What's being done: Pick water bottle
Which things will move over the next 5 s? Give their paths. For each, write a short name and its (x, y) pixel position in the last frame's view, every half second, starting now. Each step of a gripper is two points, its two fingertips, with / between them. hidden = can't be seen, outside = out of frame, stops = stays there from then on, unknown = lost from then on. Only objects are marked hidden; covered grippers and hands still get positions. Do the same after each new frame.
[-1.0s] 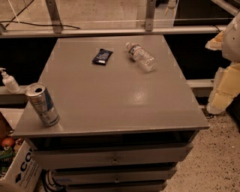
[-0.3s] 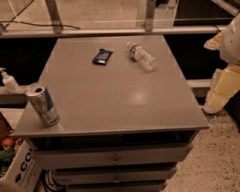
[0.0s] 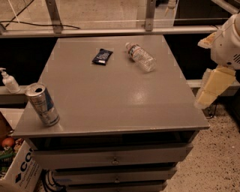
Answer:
robot gripper: (199, 106)/(199, 44) (181, 93)/(188, 38) (166, 79)/(181, 33) (162, 71)/(181, 31) (153, 69)/(173, 33) (142, 68)/(161, 36) (136, 69)/(154, 39) (131, 70)/(150, 42) (127, 71)/(145, 45) (128, 72)/(147, 48) (129, 73)/(147, 49)

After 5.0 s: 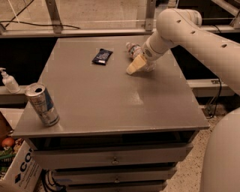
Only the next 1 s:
clear plastic water bottle: (141, 57) (138, 58) (136, 57)
robot gripper: (129, 73)/(147, 49) (131, 68)/(144, 52) (134, 67)/(143, 54)

